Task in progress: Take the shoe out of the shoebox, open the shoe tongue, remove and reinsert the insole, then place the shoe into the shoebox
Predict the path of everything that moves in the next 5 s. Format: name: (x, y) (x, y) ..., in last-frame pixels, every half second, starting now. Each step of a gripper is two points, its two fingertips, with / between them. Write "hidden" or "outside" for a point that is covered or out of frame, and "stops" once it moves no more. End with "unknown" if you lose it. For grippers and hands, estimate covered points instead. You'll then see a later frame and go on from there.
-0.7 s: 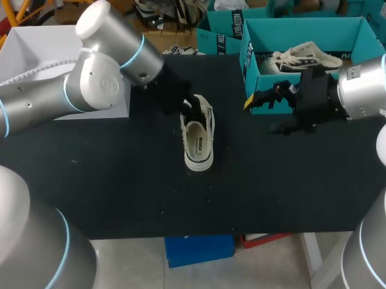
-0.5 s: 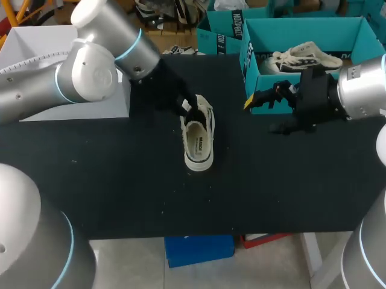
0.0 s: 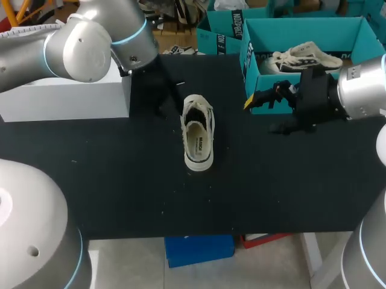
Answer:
black and white sneaker: (198, 133) (198, 133) (198, 133) (198, 133) (198, 121) (197, 106) (193, 93) (189, 75) (159, 55) (111, 49) (63, 43)
robot's left gripper: (182, 114)/(169, 118) (188, 121)/(175, 123) (186, 131)/(173, 132) (187, 133)/(181, 134) (187, 130)/(186, 130) (187, 101)/(186, 101) (179, 86)/(177, 86) (178, 74)/(177, 74) (147, 39)/(146, 40) (89, 34)/(89, 34) (65, 50)/(65, 51)

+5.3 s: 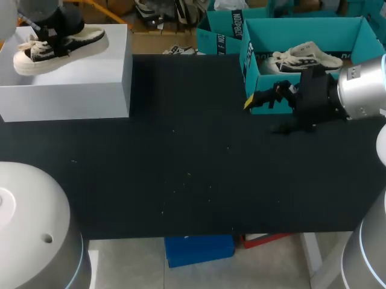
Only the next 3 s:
black and white sneaker: (60, 51) (60, 53) (60, 66) (61, 75) (63, 81) (64, 86) (65, 89)
robot's left gripper: (66, 55)/(66, 56) (63, 58)/(63, 59) (61, 70)/(61, 71) (63, 83)/(63, 83) (64, 88)/(64, 89) (66, 73)/(63, 86) (73, 49)/(72, 63)

